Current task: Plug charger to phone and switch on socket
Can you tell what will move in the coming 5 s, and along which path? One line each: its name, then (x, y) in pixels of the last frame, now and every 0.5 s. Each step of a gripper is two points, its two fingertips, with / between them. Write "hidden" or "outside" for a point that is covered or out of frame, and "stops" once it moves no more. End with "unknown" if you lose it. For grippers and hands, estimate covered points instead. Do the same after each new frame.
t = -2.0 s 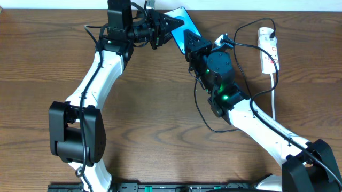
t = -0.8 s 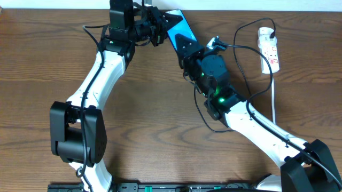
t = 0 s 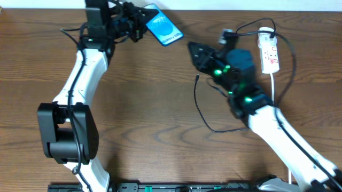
blue-screen smartphone: (162, 25) (160, 31) stops
black charger cable: (234, 84) (234, 84) (234, 84) (234, 84) (234, 84) (234, 84) (234, 84) (235, 84) (239, 85) (243, 86) (245, 87)
robot's left gripper: (157, 14)/(157, 12) (160, 21)/(160, 20) stops
robot's right gripper: (191, 45)/(197, 47) (204, 57)/(211, 58) (198, 71)/(204, 72) (195, 78)/(201, 79) (195, 76)/(201, 77) (194, 80)/(199, 80) (193, 80)/(198, 80) (195, 81)/(197, 81) (193, 83)/(193, 83) (208, 91)/(208, 91) (204, 94)/(204, 94)

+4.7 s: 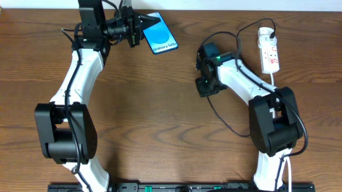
blue-screen smartphone: (159, 34) (159, 34) (159, 34) (159, 34) (159, 35) (159, 37) (159, 37) (159, 38) (159, 39) stops
black charger cable: (245, 87) (245, 87) (245, 87) (244, 87) (241, 85) (233, 83) (226, 82) (221, 81) (218, 77) stops
robot's right gripper: (206, 92)/(206, 92) (204, 94)/(204, 94) (203, 97)/(206, 96) (202, 95)/(202, 95) (202, 83)/(202, 83) (186, 86)/(186, 86) (181, 87)/(181, 87) (174, 87)/(174, 87) (171, 81)/(171, 81) (170, 79)/(170, 79) (168, 79)/(168, 79)

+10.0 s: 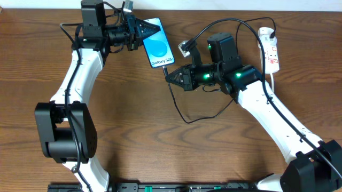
blue-screen smartphone: (157, 43) (156, 43) (155, 42) (154, 42) (154, 40) (153, 39) (155, 39) (159, 41) (164, 45) (166, 51) (164, 60)
black charger cable: (215, 76) (215, 76) (214, 76) (213, 76) (213, 75) (212, 75) (212, 75) (214, 76) (217, 78) (216, 81) (215, 85)
robot's left gripper: (159, 30)/(160, 29) (159, 30)/(159, 29) (157, 29)/(158, 28) (159, 29)/(159, 29) (158, 27)/(159, 26) (157, 27)/(158, 26) (159, 27)/(160, 26) (163, 29)/(163, 28) (168, 32)/(169, 32) (170, 39)/(170, 39) (170, 49)/(170, 49)
robot's right gripper: (167, 78)/(167, 78) (167, 78)/(167, 78) (166, 76)/(166, 76) (162, 77)/(162, 77) (162, 74)/(162, 74) (161, 71)/(161, 71) (162, 71)/(162, 71) (163, 69)/(165, 70) (178, 61)/(184, 63) (192, 67)/(200, 68) (197, 72)/(207, 74)

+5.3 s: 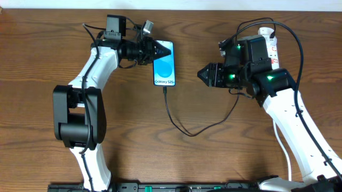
blue-screen smartphone: (164, 63) (160, 69) (157, 74) (155, 77) (153, 79) stops
black charger cable: (215, 86) (213, 88) (212, 90) stops
robot's left gripper: (170, 53)/(170, 53) (165, 61)/(166, 61) (163, 65)/(163, 65) (156, 68)/(157, 68) (156, 72)/(156, 72) (152, 73)/(157, 72) (150, 72)/(157, 70) (140, 69)/(148, 68) (134, 69)/(143, 68) (115, 54)/(125, 52) (101, 48)/(121, 46)
robot's right gripper: (199, 74)/(208, 75) (197, 75)/(208, 76) (199, 76)/(209, 76) (201, 75)/(211, 76) (202, 75)/(212, 76) (202, 74)/(212, 76) (202, 74)/(213, 76) (202, 75)/(213, 76) (202, 75)/(213, 76) (200, 76)/(212, 77) (217, 69)/(230, 70)

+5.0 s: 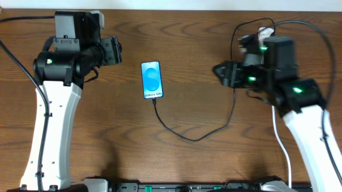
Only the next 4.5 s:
robot's right gripper: (217, 69)/(230, 70) (256, 64)/(270, 69) (258, 63)/(272, 68) (269, 47)/(284, 55) (298, 40)/(321, 55) (290, 45)/(311, 58) (284, 47)/(304, 58) (278, 45)/(300, 53) stops

